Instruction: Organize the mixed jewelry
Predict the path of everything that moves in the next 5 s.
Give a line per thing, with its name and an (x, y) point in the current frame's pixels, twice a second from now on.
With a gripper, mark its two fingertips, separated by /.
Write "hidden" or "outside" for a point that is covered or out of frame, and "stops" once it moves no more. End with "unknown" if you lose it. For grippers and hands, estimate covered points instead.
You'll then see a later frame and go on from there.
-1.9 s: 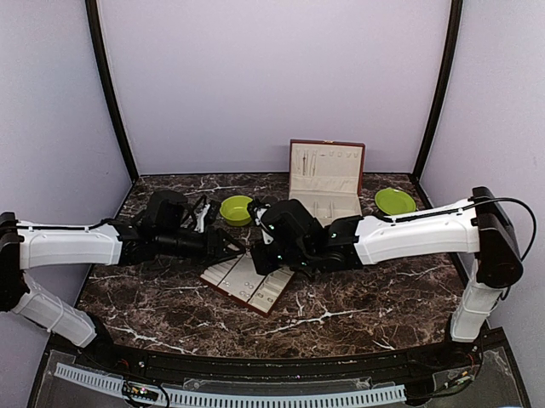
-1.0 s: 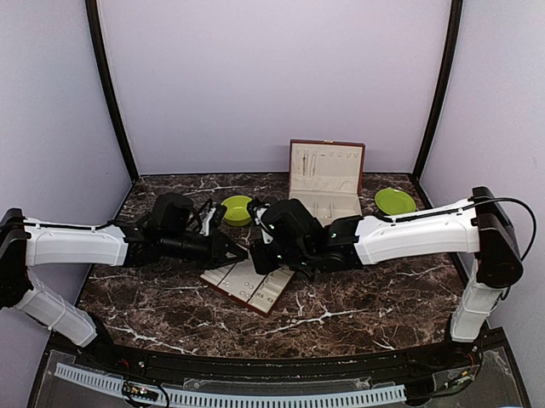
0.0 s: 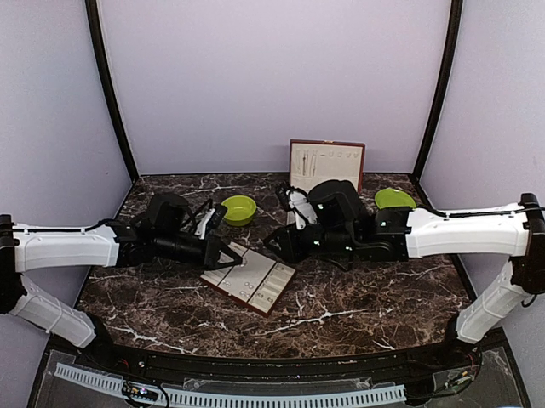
gold ring: (244, 262) (244, 271) (245, 279) (244, 281) (250, 271) (268, 234) (279, 196) (272, 195) (270, 194) (270, 197) (257, 214)
robot's left gripper: (241, 261)/(241, 261) (239, 271)/(239, 271) (241, 280)/(241, 280) (242, 281)/(242, 281) (244, 272)/(244, 277) (226, 215)/(231, 224) (252, 207)/(257, 213) (269, 200)/(271, 202) (270, 200)/(271, 201) (270, 199)/(270, 199) (255, 215)/(256, 215)
robot's right gripper: (264, 244)/(273, 240) (258, 272)/(265, 266) (250, 283)/(254, 279) (247, 281)/(248, 280) (249, 276)/(249, 276) (278, 228)/(278, 228) (283, 194)/(283, 194) (276, 197)/(276, 197) (274, 198)/(274, 198) (274, 197)/(274, 197) (292, 202)/(301, 202)

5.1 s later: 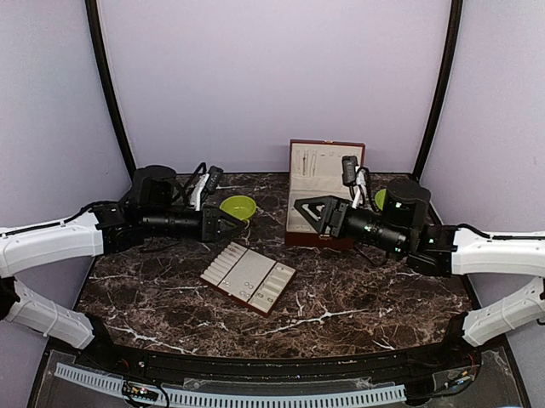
beige jewelry tray: (249, 278) (249, 278) (249, 278) (251, 280) (258, 284) stops
robot's left gripper: (243, 226)/(244, 226) (217, 232)/(218, 233) (207, 235)/(208, 237) (206, 231)/(207, 232) (206, 230)/(207, 231) (207, 230)/(208, 232) (209, 232)/(210, 233) (212, 234)/(213, 236) (214, 237)/(215, 238) stops
robot's right gripper: (296, 204)/(309, 206) (290, 260)/(313, 262) (282, 280)/(298, 281) (283, 284)/(294, 285) (289, 281)/(294, 280) (305, 268)/(310, 265) (307, 264)/(327, 261) (303, 309)/(326, 310) (280, 314)/(298, 315) (286, 300)/(303, 302) (287, 280)/(304, 282)

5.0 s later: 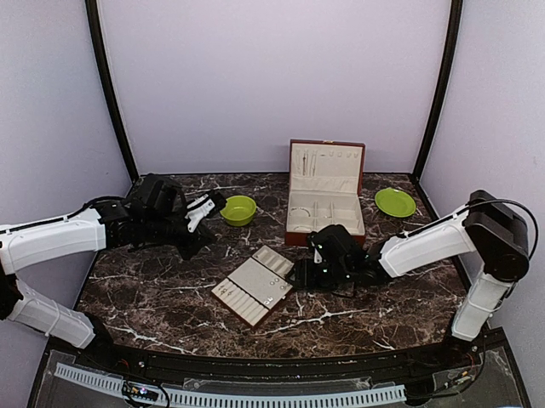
robot's left gripper: (215, 238)/(216, 240) (219, 247)/(220, 248) (216, 265)/(217, 266) (216, 286)/(217, 286) (223, 289)/(224, 290) (229, 295)/(230, 296) (231, 297)/(232, 298) (232, 298)/(233, 299) (233, 299)/(234, 300) (232, 292)/(242, 297) (232, 276)/(245, 283)
robot's right gripper: (286, 279)/(304, 282) (294, 266)/(312, 268) (325, 245)/(346, 250) (334, 249)/(355, 253) (332, 252)/(352, 257) (332, 254)/(352, 258) stops

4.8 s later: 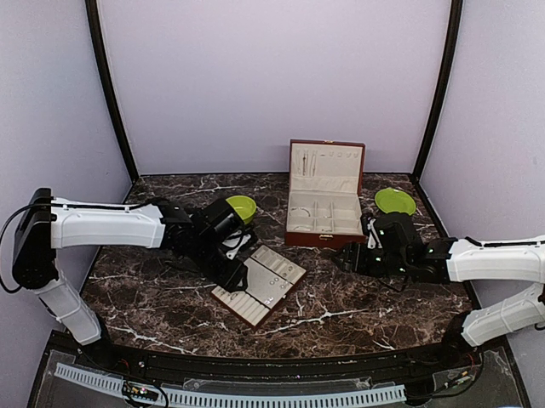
robot's left gripper: (232, 281)/(246, 289) (234, 276)/(241, 280) (235, 282)/(238, 284) (235, 289)/(237, 290) (234, 292)/(235, 293) (236, 294)/(236, 294) (236, 294)/(236, 294) (236, 295)/(237, 295) (236, 294)/(237, 294) (235, 277)/(245, 282) (220, 283)/(239, 286)
robot's right gripper: (333, 257)/(354, 262) (333, 257)/(353, 262) (333, 256)/(353, 262) (332, 257)/(353, 263) (332, 257)/(352, 263) (331, 256)/(352, 262) (332, 256)/(352, 262) (332, 257)/(352, 264) (333, 258)/(353, 264) (333, 257)/(354, 263) (318, 255)/(340, 257)

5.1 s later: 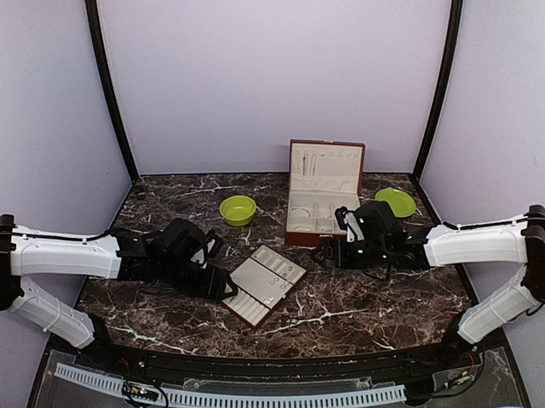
gold ring: (232, 297) (232, 297) (232, 297) (232, 297) hidden (238, 276) stops
robot's left gripper: (217, 291)/(237, 292) (214, 301)/(235, 296) (214, 305)/(235, 297) (220, 302)/(240, 294) (222, 291)/(242, 282) (229, 276)/(249, 268) (229, 274)/(249, 267) (208, 260)/(230, 255) (180, 267)/(201, 262) (149, 293)/(165, 287) (133, 311)/(146, 304)
robot's right gripper: (312, 256)/(335, 258) (293, 258)/(316, 258) (286, 264)/(308, 264) (281, 267)/(302, 266) (284, 280)/(305, 277) (288, 299)/(310, 297) (289, 290)/(313, 290) (305, 269)/(330, 269) (328, 266)/(356, 268) (333, 261)/(359, 264) (335, 260)/(360, 263)

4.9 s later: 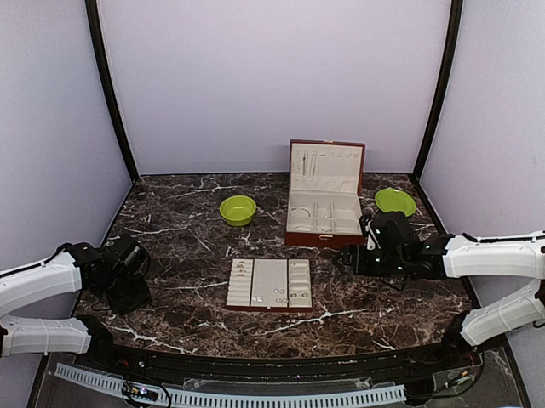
robot's left gripper: (135, 307)/(149, 300) (136, 316)/(142, 312) (137, 321)/(142, 318) (141, 322)/(145, 320) (143, 322)/(145, 320) (141, 324)/(145, 322) (144, 326)/(144, 326) (154, 311)/(155, 310) (189, 270)/(189, 270) (227, 239)/(227, 240) (251, 247)/(251, 247)
robot's right gripper: (334, 260)/(360, 263) (337, 259)/(360, 262) (335, 257)/(358, 261) (335, 257)/(358, 261) (336, 257)/(358, 262) (336, 256)/(358, 261) (337, 257)/(359, 261) (339, 251)/(360, 256) (335, 242)/(350, 247) (314, 236)/(324, 240) (273, 231)/(281, 233)

